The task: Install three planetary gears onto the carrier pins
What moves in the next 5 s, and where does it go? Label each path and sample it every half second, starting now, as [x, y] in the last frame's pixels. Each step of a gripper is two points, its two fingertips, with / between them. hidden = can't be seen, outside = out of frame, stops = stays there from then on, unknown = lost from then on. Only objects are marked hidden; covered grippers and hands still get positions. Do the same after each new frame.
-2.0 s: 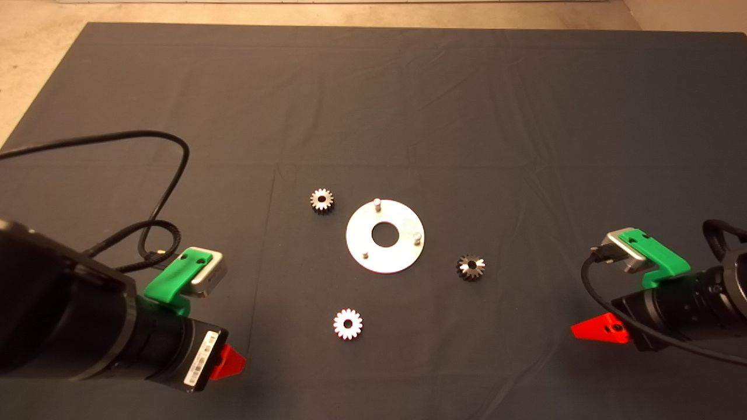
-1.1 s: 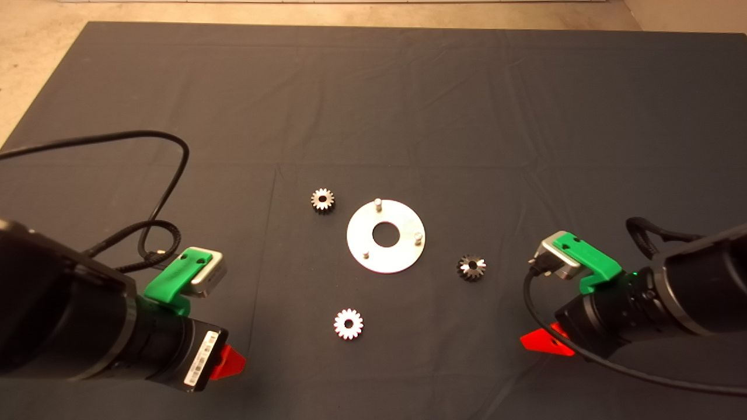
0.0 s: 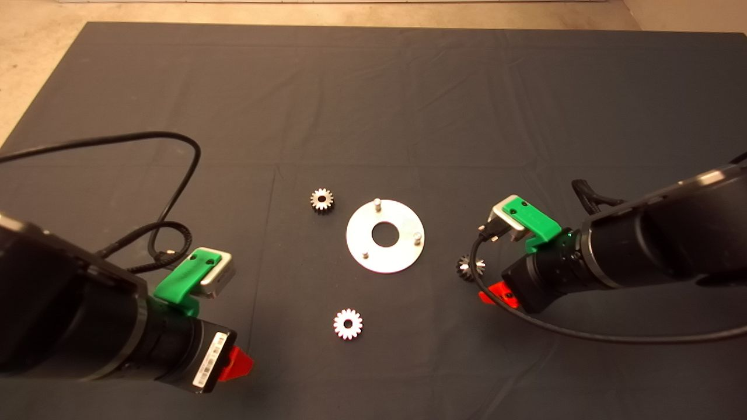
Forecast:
robot's right gripper: [485, 292]/[523, 265] [473, 286]/[508, 260] [469, 283]/[503, 257] [468, 276]/[502, 252] [461, 278]/[495, 254] [460, 278]/[492, 255] [458, 281]/[485, 261] [458, 279]/[484, 261] [460, 275]/[482, 260] stops

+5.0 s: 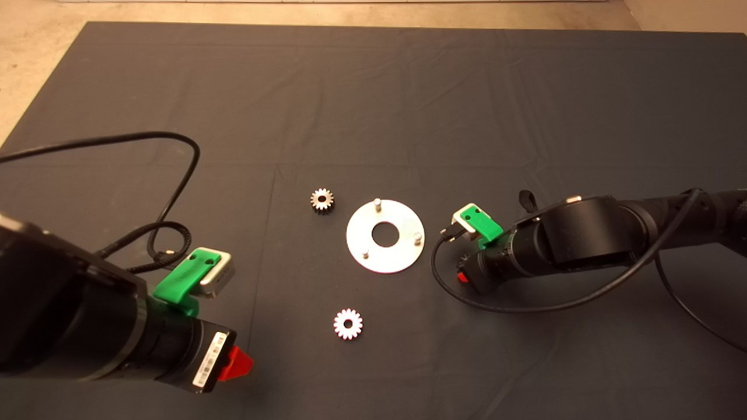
small steel gear: [470, 267] [469, 267] [466, 252] [447, 240] [421, 233] [414, 228] [414, 226] hidden hidden hidden hidden
robot's right gripper: [463, 272]/[478, 261] [464, 272]/[478, 262] [462, 268]/[475, 258] [446, 241]/[460, 229] [415, 241]/[429, 229] [408, 233]/[421, 220] [412, 232]/[424, 221] [411, 239]/[423, 227] stops

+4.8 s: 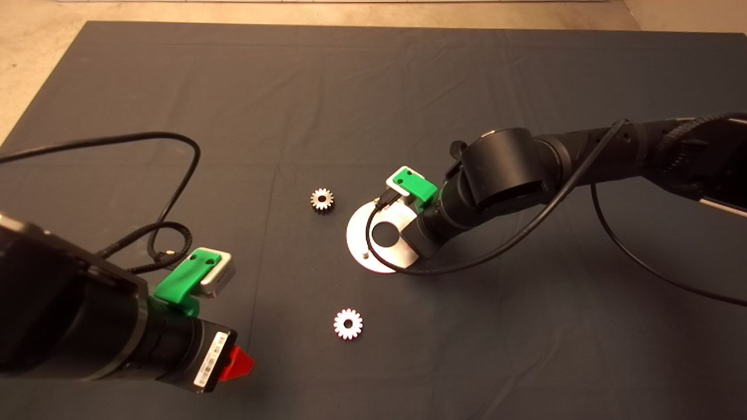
robot's left gripper: [187, 352]/[243, 366] [187, 352]/[243, 365] [187, 352]/[243, 365] [187, 352]/[243, 365] [187, 352]/[243, 365] [187, 352]/[243, 365] [187, 352]/[243, 365] [187, 352]/[243, 365] [187, 352]/[243, 365] [190, 352]/[246, 366] [238, 354]/[290, 379]
robot's right gripper: [412, 240]/[425, 228] [413, 239]/[426, 228] [414, 240]/[426, 229] [413, 240]/[425, 229] [413, 242]/[426, 230] [413, 242]/[426, 230] [413, 243]/[427, 230] [410, 245]/[429, 227] [408, 242]/[431, 221] [407, 230]/[434, 206] [495, 201]/[527, 180]

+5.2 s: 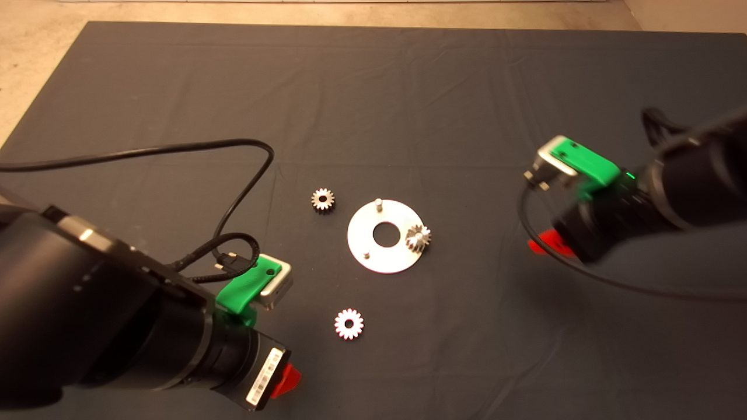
robot's left gripper: [237, 353]/[290, 378] [247, 347]/[297, 377] [247, 332]/[292, 365] [251, 310]/[293, 341] [303, 320]/[342, 356] [336, 317]/[375, 354] [346, 325]/[382, 362] [346, 316]/[379, 354] [338, 308]/[369, 345] [332, 306]/[362, 343] [332, 311]/[362, 347]
robot's right gripper: [539, 244]/[571, 220] [620, 285]/[659, 264] [647, 317]/[688, 301] [610, 322]/[646, 306] stops

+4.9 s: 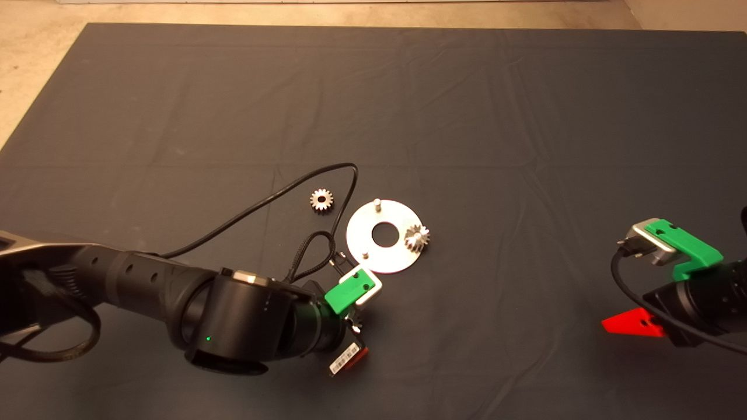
small steel gear: [348, 324] [348, 324] [348, 324] [348, 324] [348, 324] [346, 324] [345, 324] [345, 324] [345, 324] [344, 313] [341, 293]
robot's left gripper: [331, 309]/[361, 345] [332, 310]/[362, 346] [332, 311]/[360, 343] [334, 310]/[357, 336] [333, 310]/[355, 334] [334, 314]/[351, 334] [336, 318]/[351, 335] [337, 319]/[350, 333] [338, 320]/[349, 332] [338, 324]/[347, 335] [332, 288]/[341, 298]

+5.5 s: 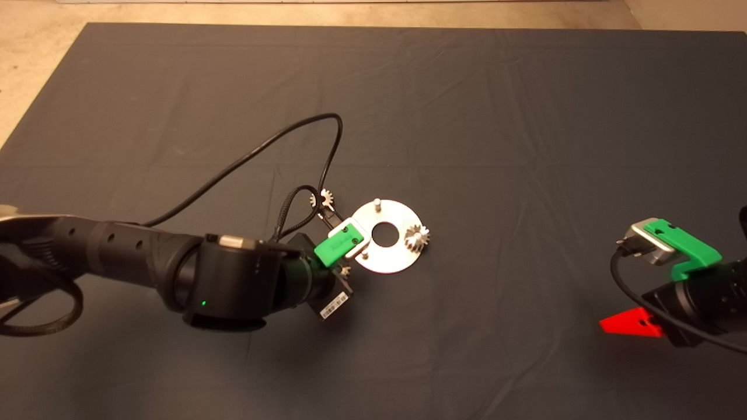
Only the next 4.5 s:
small steel gear: [337, 272] [335, 255] [342, 253] [351, 250] [356, 245] stops
robot's left gripper: [330, 269]/[339, 279] [329, 255]/[337, 264] [335, 254]/[343, 264] [346, 253]/[355, 262] [351, 251]/[359, 260] [350, 246]/[358, 255] [351, 245]/[359, 254] [361, 248]/[370, 257] [358, 247]/[367, 255] [357, 243]/[366, 251]

